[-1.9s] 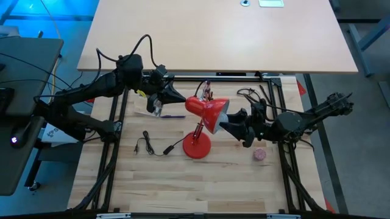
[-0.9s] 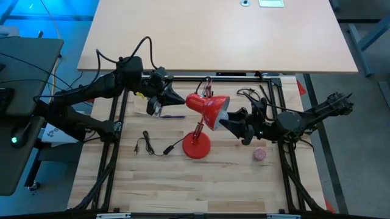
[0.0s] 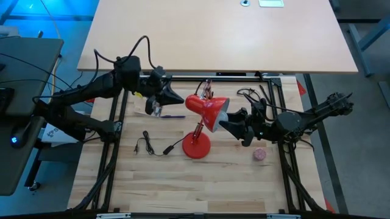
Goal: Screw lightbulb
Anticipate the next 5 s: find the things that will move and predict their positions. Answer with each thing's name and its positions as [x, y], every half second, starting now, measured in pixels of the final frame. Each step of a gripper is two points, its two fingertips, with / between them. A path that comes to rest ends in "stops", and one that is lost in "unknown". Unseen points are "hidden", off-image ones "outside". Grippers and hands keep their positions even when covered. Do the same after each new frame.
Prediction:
white lightbulb: [215, 115] [215, 116] [216, 115] [216, 115] [216, 115] [215, 112] [216, 113] [219, 112] [221, 111] [222, 112] [230, 117]
robot's left gripper: [184, 101]/[184, 101] [186, 99]/[186, 99] [188, 100]/[188, 100] [188, 103]/[188, 103] [188, 103]/[188, 103] [188, 104]/[188, 104] [186, 105]/[186, 105] [181, 94]/[181, 94] [184, 94]/[184, 94] [188, 95]/[188, 95] [189, 95]/[189, 95]
robot's right gripper: [219, 121]/[219, 115] [219, 122]/[219, 115] [219, 121]/[219, 115] [220, 119]/[220, 113] [219, 119]/[220, 113] [219, 118]/[221, 110] [219, 122]/[221, 112] [223, 120]/[226, 109] [225, 118]/[228, 106] [225, 124]/[227, 110] [236, 127]/[235, 112]

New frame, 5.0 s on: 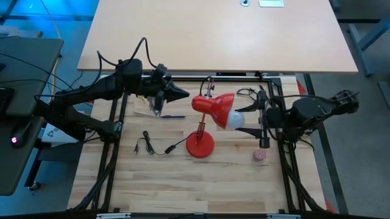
white lightbulb: [230, 117] [228, 115] [225, 113] [224, 112] [224, 111] [223, 113] [222, 113] [221, 114] [220, 115] [220, 117] [219, 118]
robot's left gripper: [189, 95]/[189, 95] [192, 94]/[192, 94] [194, 98]/[194, 98] [194, 97]/[194, 97] [194, 97]/[194, 97] [194, 99]/[194, 99] stops
robot's right gripper: [236, 127]/[235, 112] [234, 124]/[233, 109] [231, 121]/[230, 108] [231, 118]/[230, 107] [228, 118]/[228, 107] [228, 119]/[228, 107] [227, 121]/[228, 106] [229, 122]/[230, 106] [224, 123]/[226, 108] [229, 121]/[230, 109] [230, 113]/[228, 110]

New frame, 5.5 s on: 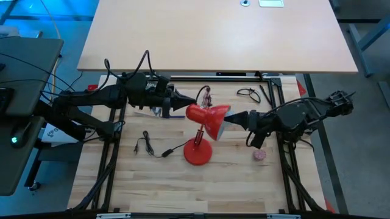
red desk lamp: [205, 126] [205, 127] [208, 133] [211, 138] [213, 141] [215, 140] [224, 136] stops
white lightbulb: [219, 120] [219, 122] [226, 129] [232, 135] [242, 135] [257, 129] [278, 113] [300, 65] [303, 37] [241, 44] [209, 52]
robot's left gripper: [195, 102]/[195, 102] [195, 102]/[195, 102] [194, 97]/[194, 97] [193, 93]/[193, 93] [192, 95]/[192, 95] [190, 87]/[190, 87] [185, 73]/[185, 73] [185, 54]/[185, 55] [196, 26]/[199, 43] [188, 38]/[189, 58] [189, 45]/[189, 65]
robot's right gripper: [226, 119]/[224, 118] [228, 123]/[226, 121] [232, 133]/[231, 128] [237, 140]/[237, 133] [244, 145]/[243, 135] [265, 138]/[266, 122] [283, 129]/[282, 111] [301, 87]/[303, 68] [312, 43]/[313, 34] [234, 54]/[236, 47] [218, 54]/[214, 47]

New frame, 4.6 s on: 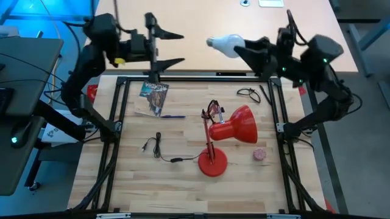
white lightbulb: [227, 46] [205, 54] [204, 54] [204, 54] [204, 55] [204, 56] [193, 47] [143, 32] [144, 45] [150, 43] [160, 36]
robot's left gripper: [184, 38]/[185, 58] [190, 43]/[192, 64] [198, 46]/[200, 66] [198, 46]/[201, 64] [199, 52]/[200, 63] [197, 53]/[198, 63] [187, 45]/[189, 55] [142, 31]/[145, 41] [139, 42]/[141, 52] [145, 41]/[147, 51] [153, 35]/[157, 44]
robot's right gripper: [232, 50]/[232, 44] [217, 54]/[213, 48] [216, 56]/[211, 48] [215, 55]/[210, 49] [215, 56]/[210, 49] [219, 54]/[215, 45] [238, 57]/[234, 45] [256, 94]/[257, 89] [248, 145]/[248, 145] [239, 160]/[239, 160] [230, 165]/[230, 165]

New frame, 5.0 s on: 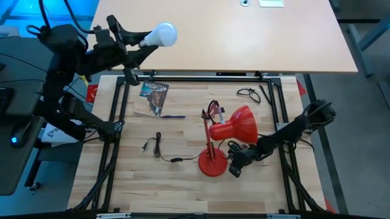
red desk lamp: [225, 136] [214, 133] [193, 125] [185, 119] [185, 118] [184, 118] stops
white lightbulb: [160, 36] [144, 35] [131, 34] [130, 35] [133, 35] [136, 38] [139, 41] [149, 45] [179, 45] [197, 57] [208, 69]
robot's left gripper: [153, 35]/[157, 44] [139, 34]/[142, 43] [126, 34]/[129, 43] [126, 34]/[129, 44] [129, 35]/[131, 44] [129, 35]/[131, 44] [128, 36]/[131, 45] [145, 44]/[147, 55] [173, 39]/[176, 51] [194, 56]/[195, 67] [204, 64]/[204, 75]
robot's right gripper: [230, 165]/[230, 165] [218, 161]/[218, 161] [201, 158]/[201, 158] [199, 154]/[199, 154] [200, 149]/[200, 149] [196, 140]/[196, 140] [204, 135]/[204, 135] [226, 105]/[226, 105] [249, 67]/[248, 62] [253, 70]/[246, 69] [240, 73]/[233, 72]

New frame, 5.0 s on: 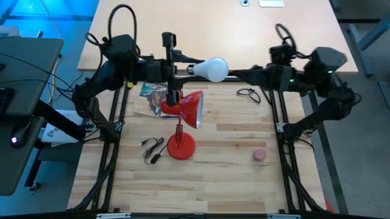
white lightbulb: [208, 69] [207, 68] [207, 69] [208, 68] [208, 69] [209, 72] [210, 76] [211, 79] stops
robot's left gripper: [204, 64]/[204, 75] [202, 62]/[203, 73] [202, 63]/[202, 74] [202, 63]/[203, 73] [203, 63]/[204, 73] [203, 64]/[204, 74] [205, 73]/[205, 82] stops
robot's right gripper: [240, 73]/[233, 72] [239, 65]/[231, 66] [242, 62]/[233, 60] [240, 65]/[230, 65] [238, 70]/[228, 71] [222, 71]/[217, 78] [216, 72]/[210, 81] [216, 72]/[210, 83] [214, 73]/[210, 82] stops

